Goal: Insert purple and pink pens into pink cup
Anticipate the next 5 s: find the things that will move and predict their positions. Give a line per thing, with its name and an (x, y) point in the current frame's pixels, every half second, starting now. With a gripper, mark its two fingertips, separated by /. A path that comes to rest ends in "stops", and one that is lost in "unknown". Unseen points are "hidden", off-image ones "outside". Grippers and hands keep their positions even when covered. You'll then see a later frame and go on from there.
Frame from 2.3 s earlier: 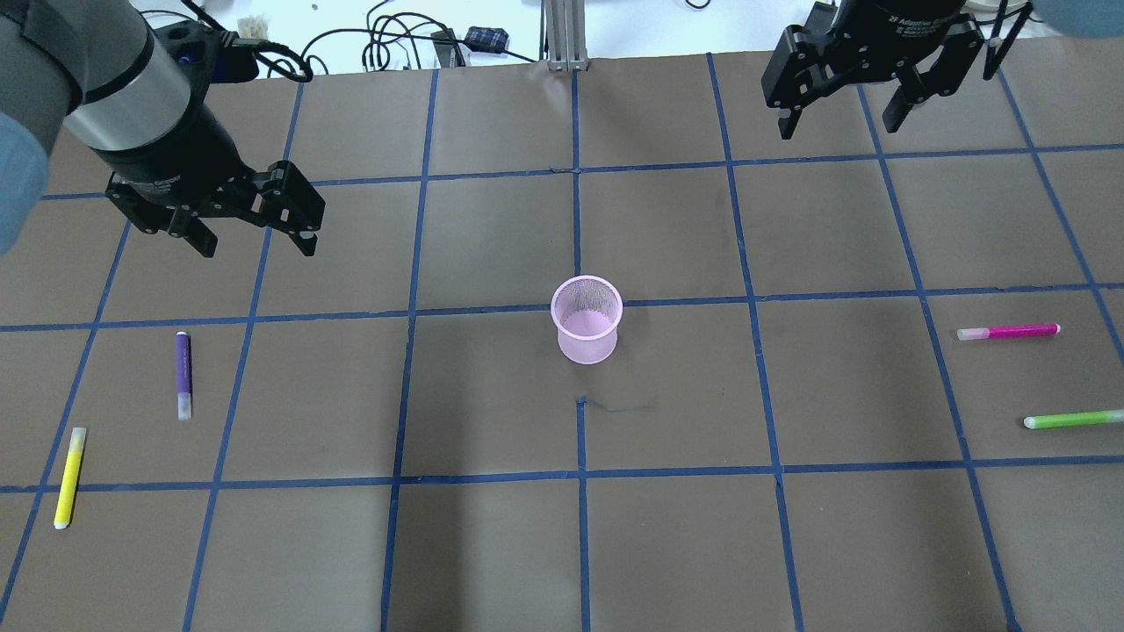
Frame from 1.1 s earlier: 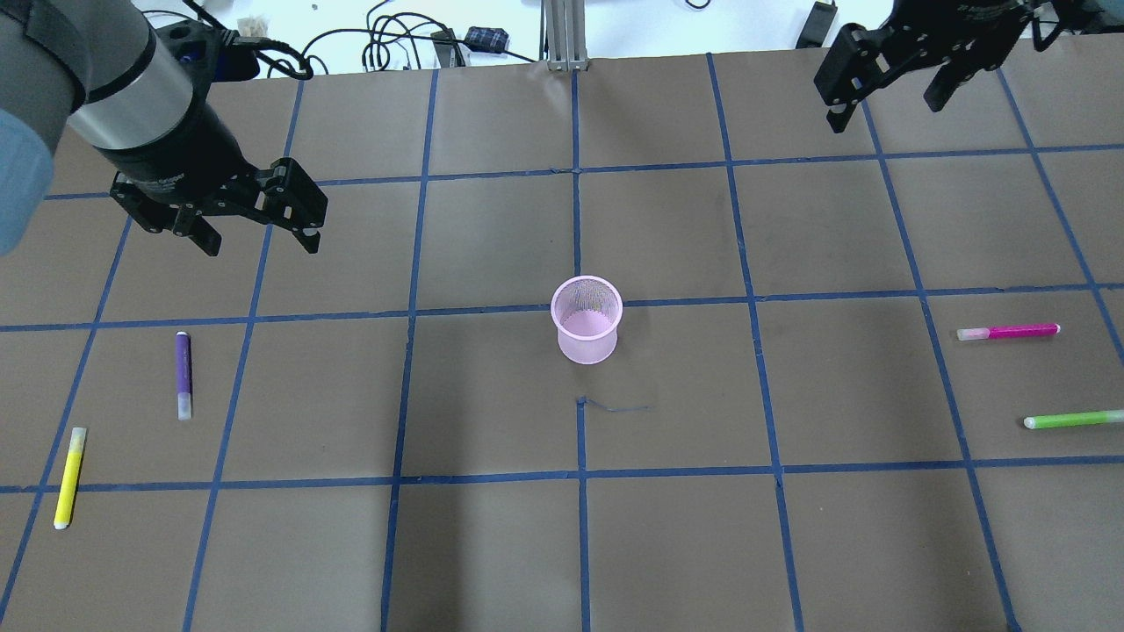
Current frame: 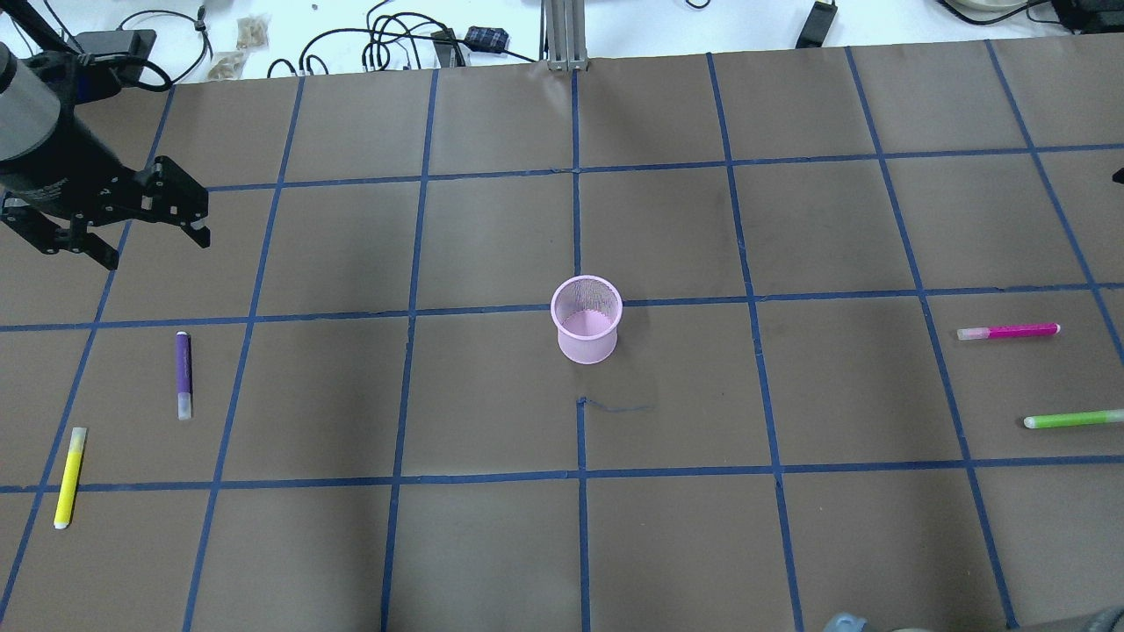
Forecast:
purple pen: (183, 376) (183, 376) (183, 376) (183, 376) (183, 376) (183, 376) (183, 375) (185, 375) (187, 374) (184, 357) (177, 327)
pink pen: (1008, 332) (1008, 332) (1008, 332) (1008, 332) (1008, 331) (1012, 327) (1011, 309) (978, 257) (944, 204) (870, 195) (763, 221)
robot's left gripper: (120, 263)/(204, 242) (96, 266)/(176, 245) (92, 271)/(168, 249) (110, 306)/(177, 285) (130, 329)/(192, 309) (141, 341)/(201, 323) (154, 346)/(202, 331) (163, 348)/(202, 335) (172, 348)/(199, 340) (179, 344)/(190, 341) (161, 309)/(172, 306)
robot's right gripper: (1119, 183)/outside (1089, 256)/(1058, 197) (1070, 290)/(1036, 235) (1050, 331)/(1024, 279) (1044, 346)/(1021, 298) (1043, 326)/(1036, 312) (1065, 308)/(1060, 297) (1082, 267)/(1078, 256) (1027, 204)/(1023, 192) (910, 185)/(908, 172) (769, 213)/(770, 200)

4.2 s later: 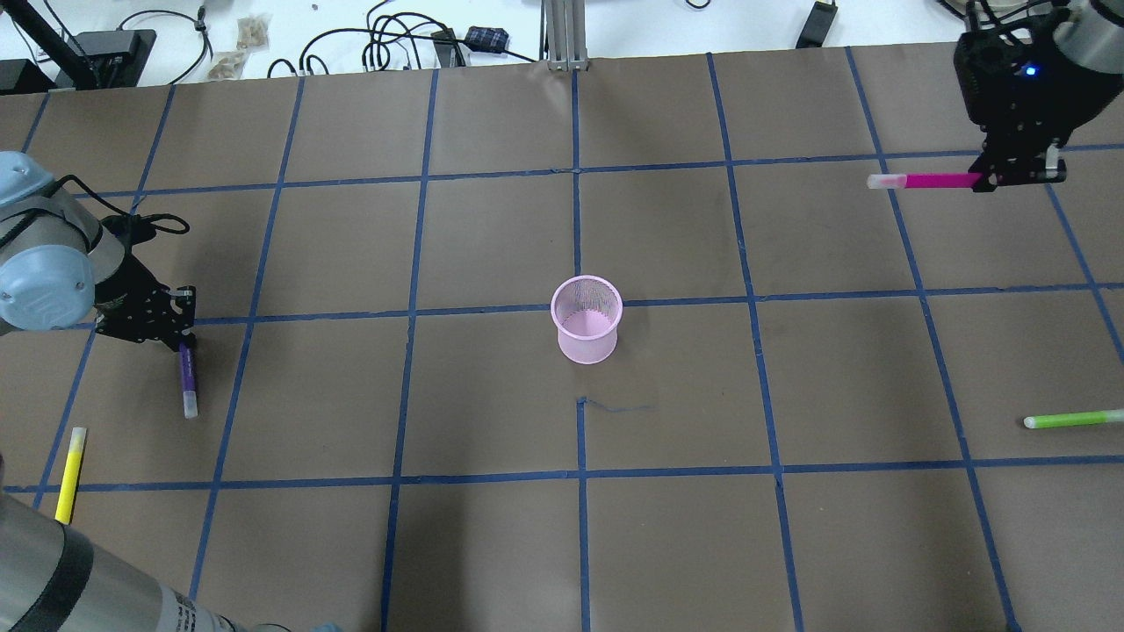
purple pen: (188, 374) (181, 344) (174, 313) (169, 287) (170, 276) (173, 273) (174, 274) (209, 243) (335, 183) (459, 199) (534, 238)
pink pen: (929, 181) (822, 207) (714, 232) (636, 251) hidden (622, 300) hidden (592, 321) stops
robot's left gripper: (180, 347)/(193, 343) (172, 334)/(183, 331) (160, 288)/(171, 285) (161, 252)/(173, 249) (161, 238)/(173, 236) (164, 236)/(176, 235) (166, 236)/(178, 234) (210, 180)/(223, 178) (321, 137)/(334, 134) (445, 153)/(458, 149) (523, 197)/(536, 193)
robot's right gripper: (980, 189)/(977, 177) (845, 191)/(844, 179) (722, 231)/(724, 219) (669, 265)/(670, 253) (662, 289)/(662, 276) (653, 300)/(653, 287) (653, 300)/(653, 260) (720, 220)/(729, 178) (824, 172)/(851, 142) (814, 157)/(874, 145) (771, 162)/(853, 154)

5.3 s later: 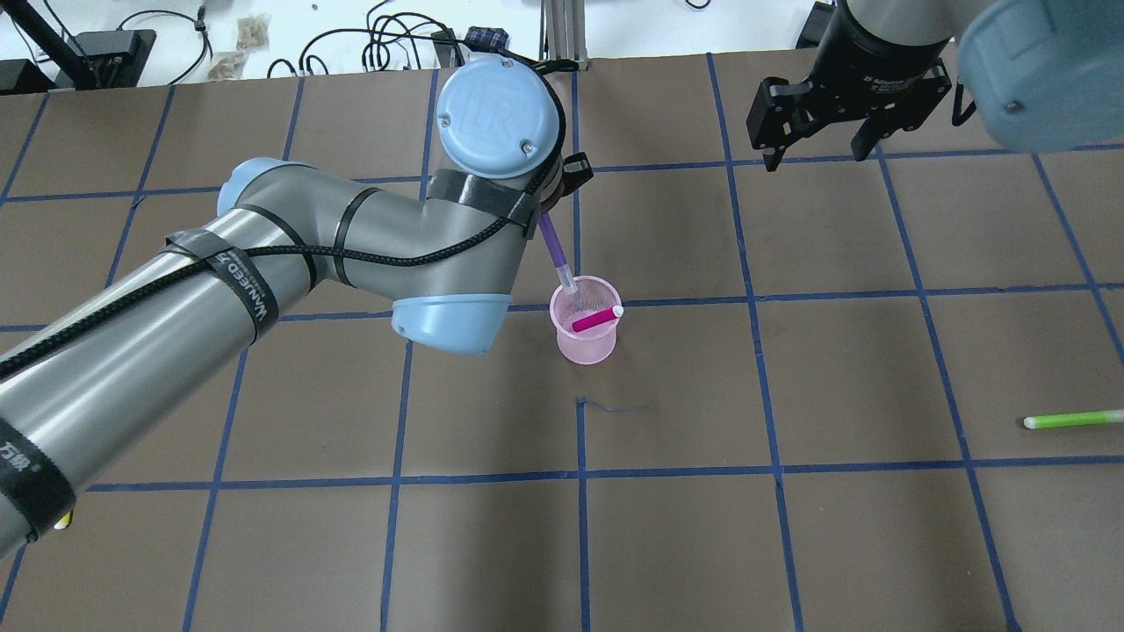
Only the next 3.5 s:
purple pen: (555, 253) (566, 274) (576, 295) (578, 309) stops
robot's left gripper: (536, 218)/(548, 213) (549, 238)/(560, 233) (555, 253)/(566, 249) (540, 260)/(587, 242) (500, 237)/(567, 217) (421, 184)/(493, 167) (311, 190)/(388, 172) (224, 225)/(312, 224)

